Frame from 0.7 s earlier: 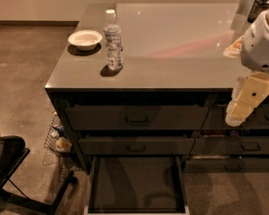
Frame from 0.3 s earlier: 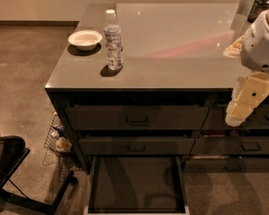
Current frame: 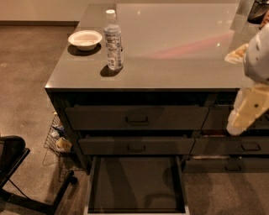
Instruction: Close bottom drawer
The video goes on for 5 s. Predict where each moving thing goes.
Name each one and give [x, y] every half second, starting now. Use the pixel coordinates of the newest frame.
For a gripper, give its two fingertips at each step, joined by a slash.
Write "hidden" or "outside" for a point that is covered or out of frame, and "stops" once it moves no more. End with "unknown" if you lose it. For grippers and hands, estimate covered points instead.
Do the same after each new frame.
robot gripper: [226, 59]/[232, 131] [240, 88]/[242, 164] [246, 102]/[245, 175] [246, 108]/[242, 178] [233, 131]/[226, 186] [219, 163]/[212, 193] [212, 188]/[212, 191] [210, 191]/[209, 194] [207, 199]/[207, 202] [205, 205]/[205, 209] outside

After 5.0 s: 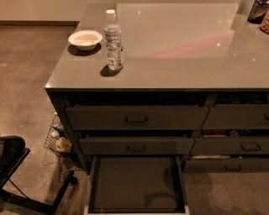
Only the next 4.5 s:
dark gray drawer: [137, 187] [137, 187] [137, 187] [137, 187] [137, 185] [136, 182] [136, 176] [136, 168] [136, 164] [136, 164]
robot gripper: outside outside outside outside outside outside outside [153, 192]/[153, 195] [153, 188]/[153, 190] [153, 185]/[153, 187]

